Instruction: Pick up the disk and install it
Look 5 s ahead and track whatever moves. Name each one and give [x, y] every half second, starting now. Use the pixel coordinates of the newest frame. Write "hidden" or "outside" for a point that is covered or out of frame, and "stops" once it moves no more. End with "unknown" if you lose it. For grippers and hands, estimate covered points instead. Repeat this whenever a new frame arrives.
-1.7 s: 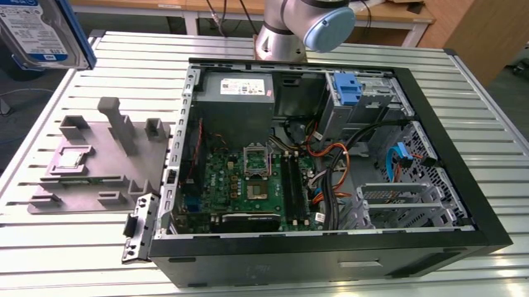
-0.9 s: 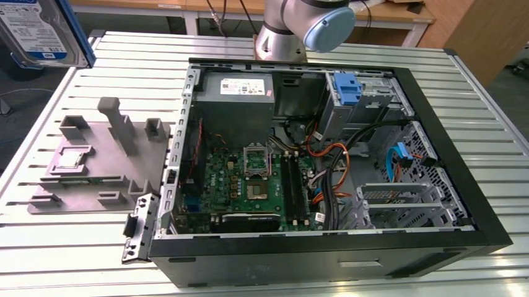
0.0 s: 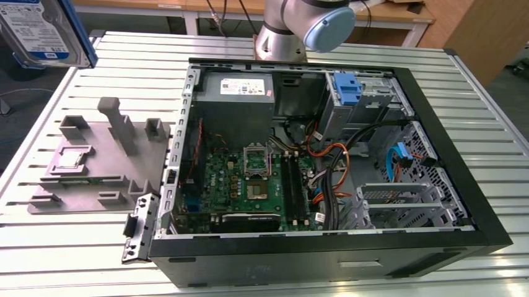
hard disk in blue caddy: [42, 27] [47, 27] [53, 27] [61, 27] [69, 27] [78, 27] [88, 28] [98, 28] [108, 28] [115, 28] [122, 29]

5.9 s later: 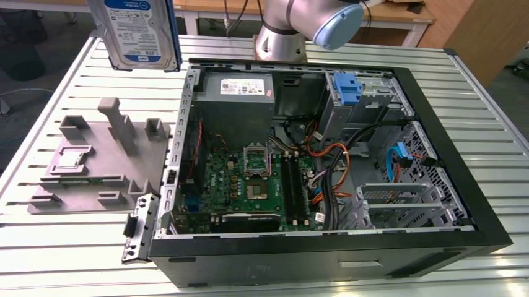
hard disk in blue caddy: [135, 29] [134, 28] [134, 26] [133, 23] [132, 21] [133, 19] [134, 18] [136, 18] [139, 17] [144, 17] [149, 17]

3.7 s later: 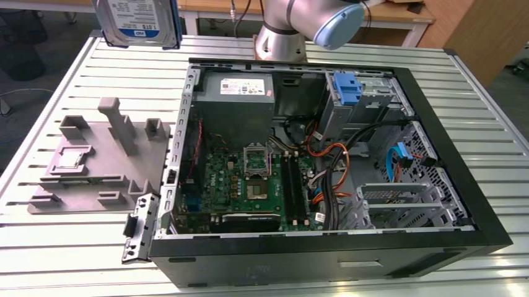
hard disk in blue caddy: [136, 17] [141, 17] [146, 17] [151, 17] [155, 18] [161, 18] [167, 18] [173, 18] [178, 18] [181, 18] [184, 19]

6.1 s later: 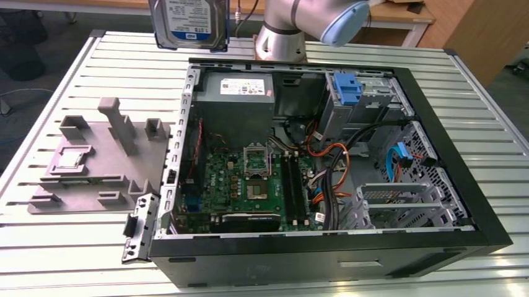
hard disk in blue caddy: [189, 19] [200, 19] [212, 20] [225, 20] [239, 20] [252, 21] [264, 21] [276, 21] [287, 22] [295, 22] [295, 22]

